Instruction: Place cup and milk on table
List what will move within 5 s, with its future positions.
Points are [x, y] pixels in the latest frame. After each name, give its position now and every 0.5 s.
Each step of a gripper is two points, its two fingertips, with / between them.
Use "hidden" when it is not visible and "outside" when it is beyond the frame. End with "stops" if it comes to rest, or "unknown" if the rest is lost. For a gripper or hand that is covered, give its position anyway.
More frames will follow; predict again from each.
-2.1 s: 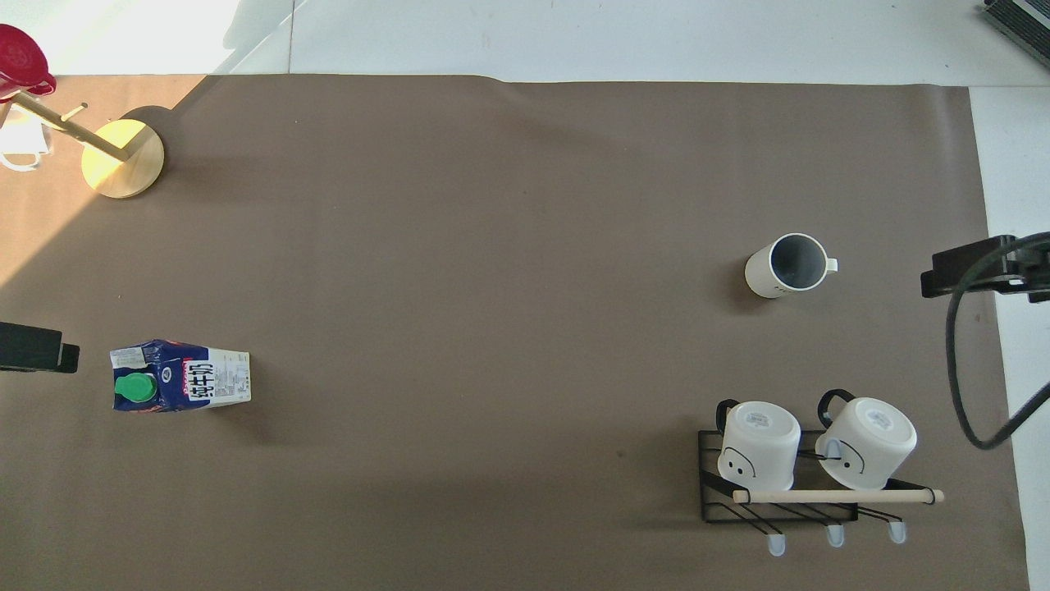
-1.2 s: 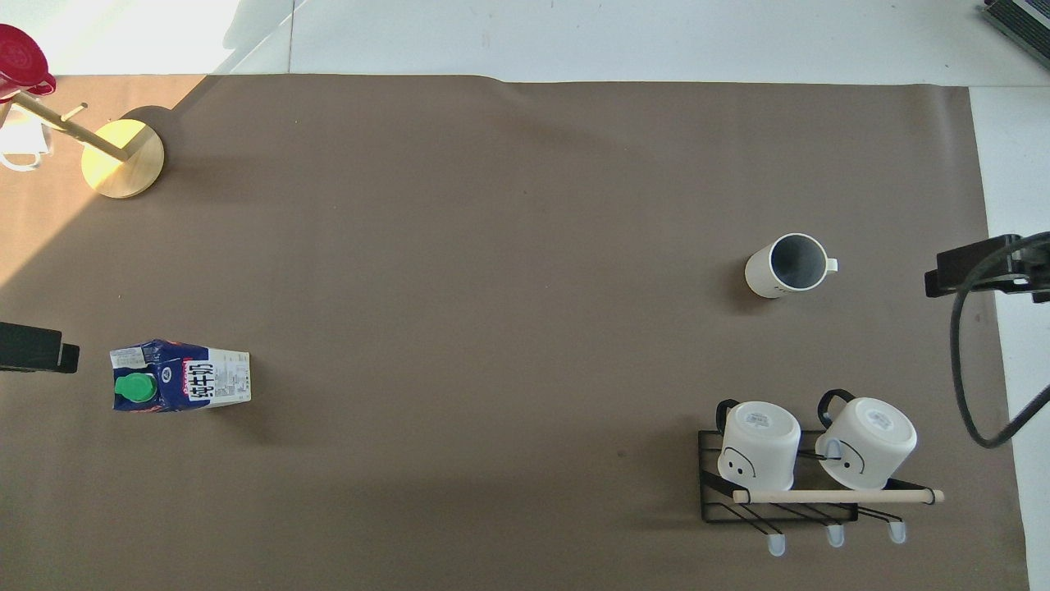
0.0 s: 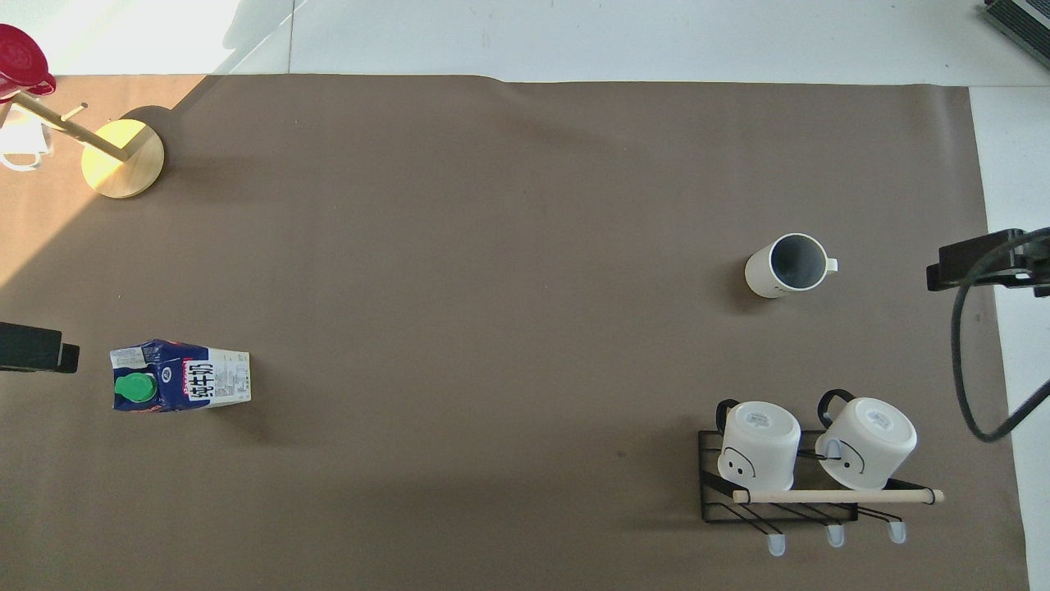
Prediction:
white cup with grey interior: [787, 266] [787, 266] [787, 266] [787, 266] [787, 266] [787, 266] [787, 266] [787, 266] [791, 268] [772, 263] [713, 245]
robot's left gripper: [60, 357]/outside [61, 357]/outside [61, 357]/outside [61, 357]/outside [61, 357]/outside [61, 357]/outside [61, 357]/outside [64, 358]/outside [59, 359]/outside [40, 365]/outside [66, 380]/outside
robot's right gripper: [1038, 284]/[937, 278] [1038, 284]/[937, 278] [1038, 273]/[937, 267] [1034, 262]/[940, 252] [956, 259]/[879, 248] [898, 281]/[833, 270] [878, 288]/[818, 274] [858, 291]/[802, 277] [841, 285]/[806, 277] [822, 278]/[819, 277] [759, 247]/[756, 247]

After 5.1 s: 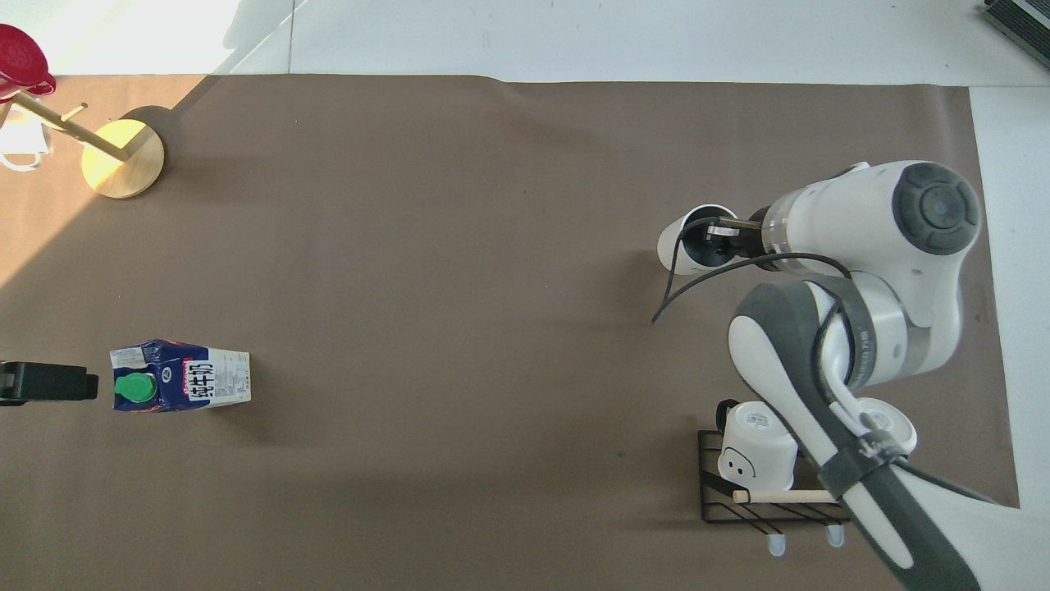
white cup with grey interior: [697, 240] [564, 260] [487, 290] [471, 316] hidden [481, 328] stops
blue milk carton: [180, 376] [180, 376] [180, 376] [180, 376] [180, 376] [178, 379] [176, 368] [230, 344] [312, 325] [368, 326] [395, 320]
robot's left gripper: [85, 386]/outside [144, 390]/[63, 391] [160, 392]/[85, 386] [174, 391]/[102, 384] [172, 389]/[108, 384] [167, 387]/[128, 383] [163, 379]/[125, 376] [219, 352]/[179, 354] [305, 327]/[266, 331] [363, 323]/[326, 329] [397, 315]/[362, 321]
robot's right gripper: [710, 249]/[707, 248] [592, 273]/[589, 271] [512, 306]/[509, 304] [499, 332]/[496, 331] [506, 338]/[503, 337] [524, 344]/[491, 326] [556, 312]/[498, 279] [707, 284]/[638, 254] [916, 269]/[825, 252] [972, 264]/[873, 253] [978, 268]/[880, 263]

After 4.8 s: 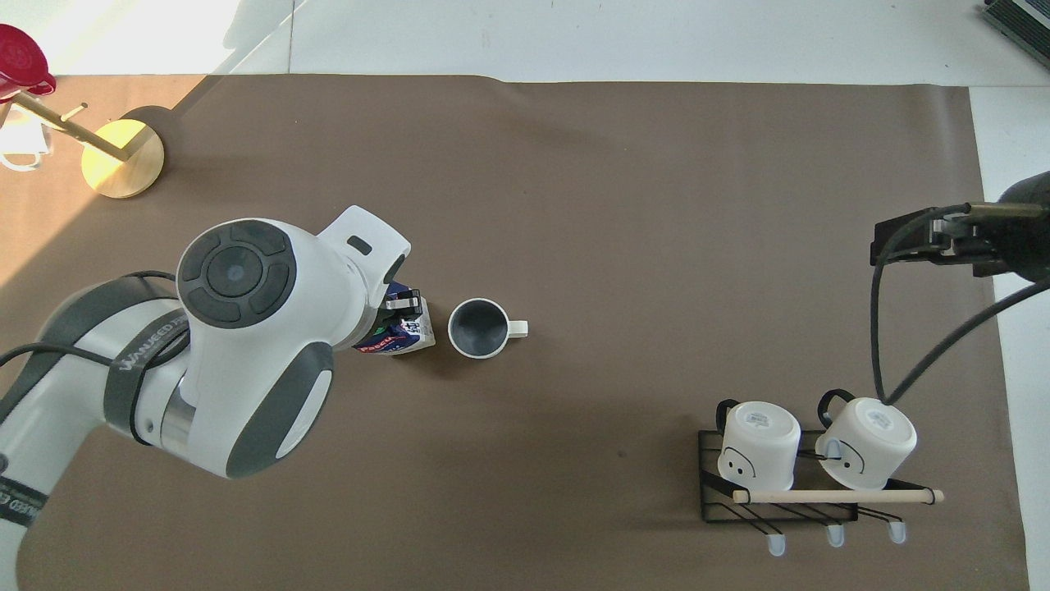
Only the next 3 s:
robot's left gripper: [389, 316]/[354, 322] [404, 315]/[361, 322] [405, 313]/[333, 321] [271, 323]/[185, 326] [138, 345]/[43, 349] [145, 346]/[50, 349] [150, 341]/[57, 345]
robot's right gripper: [977, 263]/[879, 254] [978, 276]/[880, 271] stops

